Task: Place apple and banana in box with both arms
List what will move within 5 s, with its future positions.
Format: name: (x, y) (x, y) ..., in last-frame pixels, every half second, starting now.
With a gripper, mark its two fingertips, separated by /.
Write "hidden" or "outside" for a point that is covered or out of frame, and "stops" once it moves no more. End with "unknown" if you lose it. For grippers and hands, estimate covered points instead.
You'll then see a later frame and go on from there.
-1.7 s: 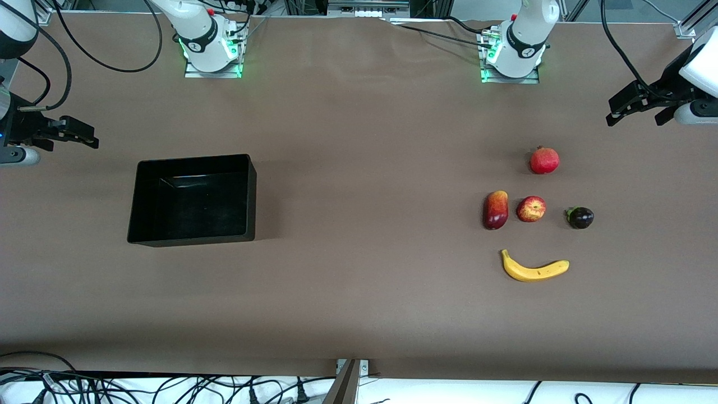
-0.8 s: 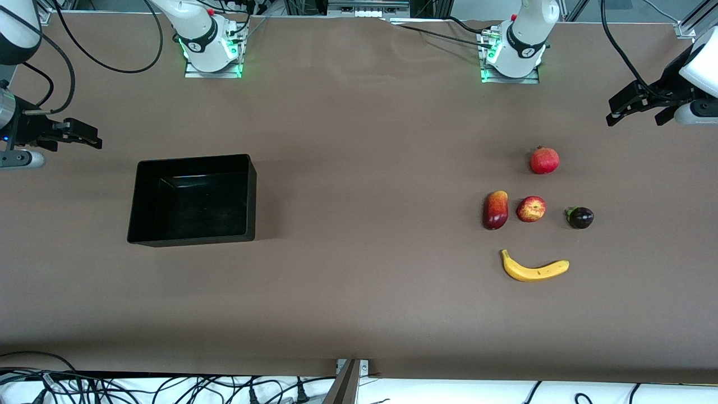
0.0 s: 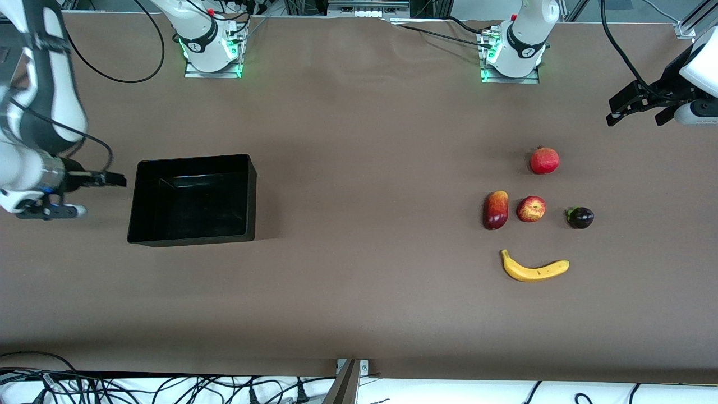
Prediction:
black box: (193, 200) (192, 201) (190, 202) (206, 204) (293, 196) (369, 191) (392, 193) (414, 194) stops
robot's left gripper: (609, 122)/(654, 122) (609, 122)/(654, 122) (609, 122)/(654, 122) (609, 122)/(654, 122) (609, 122)/(654, 122) (610, 123)/(655, 122) (610, 123)/(655, 123) (614, 126)/(660, 124) (595, 141)/(638, 141) (566, 166)/(604, 167) (530, 191)/(562, 194)
robot's right gripper: (89, 182)/(123, 182) (122, 193)/(152, 193) (143, 192)/(154, 192) (149, 187)/(151, 187) (236, 174)/(237, 174) (341, 175)/(342, 175) (359, 178)/(360, 178) (345, 187)/(365, 187) (232, 189)/(270, 187) (107, 183)/(148, 184) (44, 150)/(87, 153)

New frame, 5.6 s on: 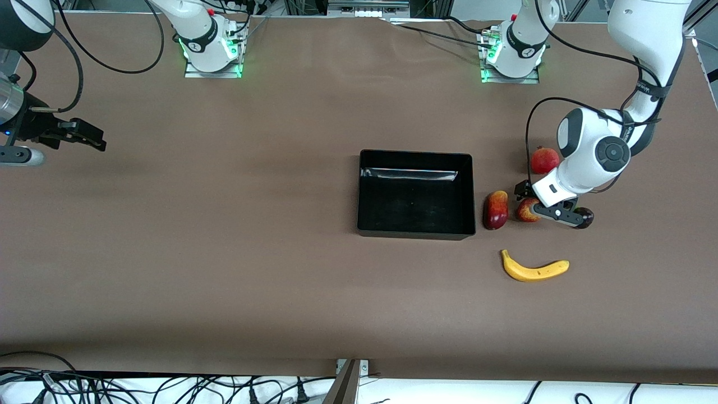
red-yellow apple: (532, 209) (532, 209) (531, 211) (499, 192) hidden hidden hidden (385, 192) stops
robot's left gripper: (519, 198)/(548, 206) (517, 203)/(545, 212) (522, 211)/(542, 218) (507, 192)/(529, 200) (420, 172)/(442, 175) (379, 185)/(400, 186) (377, 196)/(397, 195) (371, 198)/(400, 197) (431, 199)/(465, 201) (516, 216)/(546, 234) (529, 243)/(546, 271)
robot's right gripper: (60, 145)/(102, 147) (68, 140)/(110, 141) (69, 140)/(111, 141) (69, 140)/(111, 141) (69, 140)/(111, 141) (70, 140)/(112, 141) (70, 141)/(112, 141) (70, 141)/(112, 141) (70, 140)/(111, 141) (73, 141)/(115, 141) (76, 138)/(118, 138)

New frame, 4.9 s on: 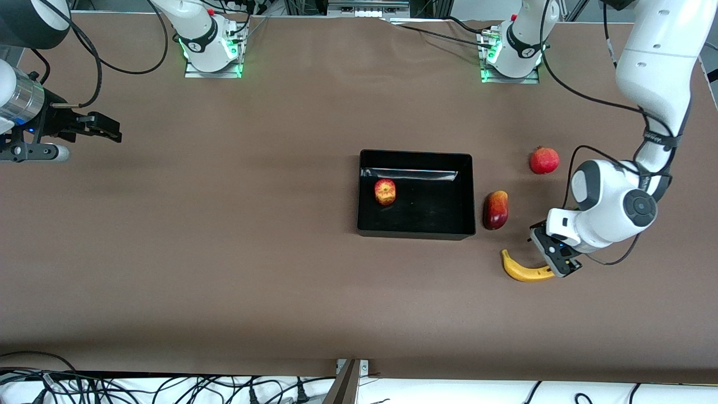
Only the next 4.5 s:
yellow banana: (534, 269) (534, 269) (534, 269) (530, 265) (520, 249) (453, 202) (438, 198) (434, 200) stops
robot's left gripper: (531, 241)/(548, 269) (527, 251)/(542, 279) (526, 256)/(540, 284) (526, 267)/(533, 280) (530, 244)/(538, 255) (460, 194)/(468, 203) (443, 195)/(451, 203) (437, 198)/(444, 206) (433, 196)/(446, 211) (494, 180)/(524, 202)

